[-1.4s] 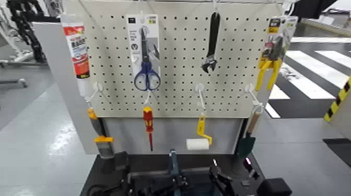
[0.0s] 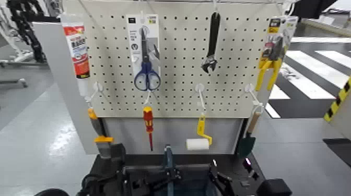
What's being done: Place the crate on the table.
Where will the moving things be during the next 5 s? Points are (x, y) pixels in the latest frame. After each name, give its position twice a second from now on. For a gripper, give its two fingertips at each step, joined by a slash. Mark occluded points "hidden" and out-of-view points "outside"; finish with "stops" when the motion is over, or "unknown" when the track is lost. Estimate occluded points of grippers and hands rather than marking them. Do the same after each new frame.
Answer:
left gripper: (169, 171)/(178, 174) (166, 168)/(174, 171) (162, 165)/(170, 167) (163, 162)/(171, 165) (163, 162)/(172, 164) (161, 161)/(172, 162) (156, 159)/(169, 158) (145, 157)/(160, 156) (133, 155)/(151, 154) (110, 149)/(138, 152) (91, 154)/(125, 157)

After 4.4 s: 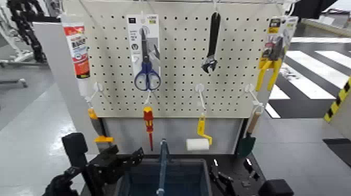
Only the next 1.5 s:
left gripper: (115, 148)/(141, 151) (92, 153)/(126, 156) (85, 161)/(122, 162) (81, 165)/(120, 165)

